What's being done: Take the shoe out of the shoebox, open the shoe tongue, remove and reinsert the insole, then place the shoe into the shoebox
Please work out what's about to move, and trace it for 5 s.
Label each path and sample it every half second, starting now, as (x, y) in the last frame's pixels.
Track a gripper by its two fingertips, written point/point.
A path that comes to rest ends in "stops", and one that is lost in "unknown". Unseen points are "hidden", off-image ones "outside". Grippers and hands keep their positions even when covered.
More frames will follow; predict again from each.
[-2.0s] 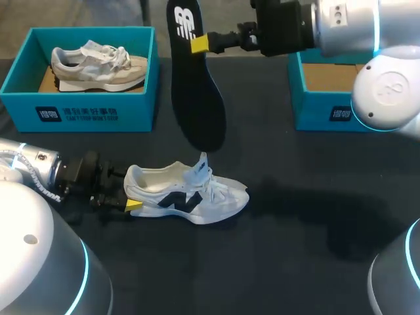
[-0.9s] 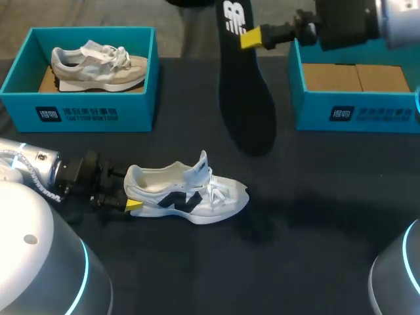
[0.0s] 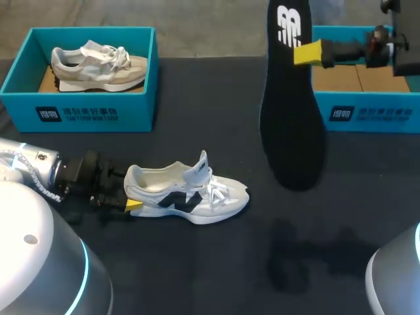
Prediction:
black and blue insole: (292, 93) (294, 112) (292, 118) stops
robot's left gripper: (145, 181)/(142, 203) (145, 181)/(142, 203) (145, 181)/(142, 203) (145, 182)/(141, 204) (139, 178)/(132, 204) (133, 177)/(124, 199) (127, 166)/(119, 190) (121, 152)/(113, 179) (127, 146)/(119, 174) (131, 146)/(123, 174) (142, 145)/(134, 173)
robot's right gripper: (295, 58)/(296, 58) (299, 77)/(299, 77) (294, 82)/(294, 82) stops

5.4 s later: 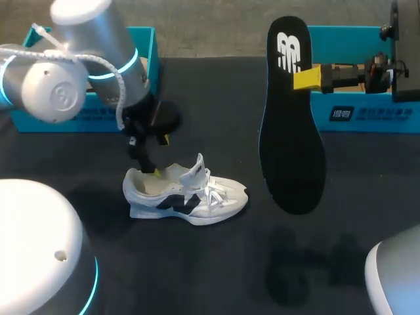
white sneaker with black logo: (184, 194) (184, 194) (183, 192) (180, 183) (183, 174) (191, 166) (194, 166) (204, 170) (211, 175) (215, 181) (215, 182)
robot's left gripper: (163, 146)/(156, 173) (178, 156)/(172, 179) (183, 172)/(180, 182) (182, 176)/(182, 178) (182, 153)/(181, 154) (195, 152)/(194, 153) (197, 153)/(196, 153) (213, 157)/(212, 157) (223, 170)/(222, 169) (234, 172)/(221, 168) (248, 141)/(214, 137)

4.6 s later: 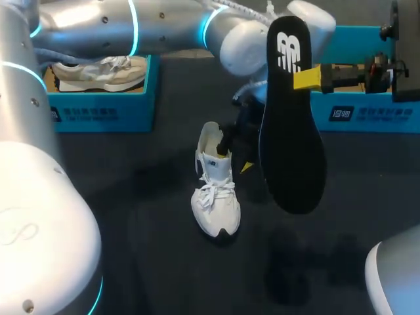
black and blue insole: (292, 119) (292, 119) (292, 119) (291, 106) (295, 86) (293, 79) (276, 76) (245, 79) (219, 76) (211, 79) (207, 79)
robot's left gripper: (238, 168)/(220, 164) (245, 136)/(210, 133) (236, 134)/(199, 133) (241, 116)/(203, 122) (224, 97)/(186, 111) (205, 71)/(173, 91) (200, 58)/(182, 84) (201, 52)/(200, 81) (211, 51)/(217, 80) (215, 62)/(217, 75) (215, 70)/(215, 72)
robot's right gripper: (294, 83)/(295, 83) (294, 83)/(295, 83) (294, 83)/(295, 83) (298, 67)/(298, 68) (301, 42)/(301, 42) (305, 43)/(305, 43) (283, 41)/(283, 41) (252, 44)/(252, 45) (230, 43)/(230, 43) (219, 46)/(220, 47) (219, 38)/(222, 52)

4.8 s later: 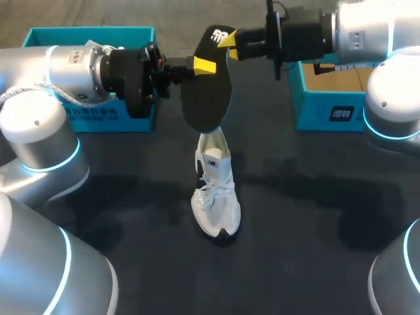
black and blue insole: (208, 80) (205, 78) (201, 79) (199, 78) (198, 75) (194, 72) (189, 61) (188, 52) (183, 51) (180, 53) (184, 57)
robot's left gripper: (216, 69)/(216, 71) (211, 69)/(212, 71) (206, 70)/(207, 72) (205, 69)/(205, 71) (205, 69)/(205, 71) (201, 60)/(201, 63) (195, 53)/(195, 56) (194, 49)/(194, 52) (192, 56)/(192, 58) (184, 49)/(183, 49) (185, 49)/(184, 48)
robot's right gripper: (218, 45)/(219, 47) (235, 33)/(238, 66) (271, 43)/(271, 77) (291, 43)/(291, 77) stops

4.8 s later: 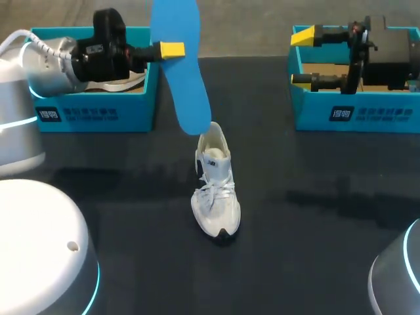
black and blue insole: (181, 54) (188, 61) (195, 69) (201, 72) (205, 74) (209, 75) (213, 76) (215, 77) (214, 77) stops
robot's left gripper: (185, 49)/(184, 48) (188, 52)/(187, 50) (200, 58)/(199, 56) (205, 59)/(205, 57) (210, 60)/(210, 58) (213, 62)/(213, 59) (218, 62)/(218, 59) (220, 63)/(220, 60) (218, 63)/(218, 60) stops
robot's right gripper: (291, 43)/(292, 77) (291, 43)/(291, 77) (288, 38)/(289, 70) (268, 12)/(286, 48) outside/(281, 23) outside/(264, 11) outside/(249, 2) outside (182, 1)/(237, 4) (193, 3)/(247, 11) (234, 3)/(280, 25)

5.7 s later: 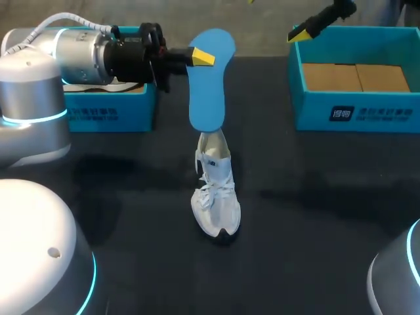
black and blue insole: (209, 78) (209, 79) (209, 79) (209, 78) (206, 75) (203, 69) (202, 58) (204, 54) (205, 50) (206, 52) (203, 63)
robot's left gripper: (214, 63)/(214, 61) (213, 63)/(213, 61) (213, 63)/(213, 61) (213, 62)/(213, 60) (212, 61)/(212, 59) (207, 56)/(207, 54) (206, 50)/(206, 49) (209, 50)/(209, 51) (214, 52)/(214, 54) (213, 54)/(213, 57) (211, 63)/(211, 66)
robot's right gripper: (252, 2)/(286, 38) (253, 8)/(282, 39) (262, 33)/(282, 66) (267, 42)/(275, 77) (265, 47)/(270, 81) stops

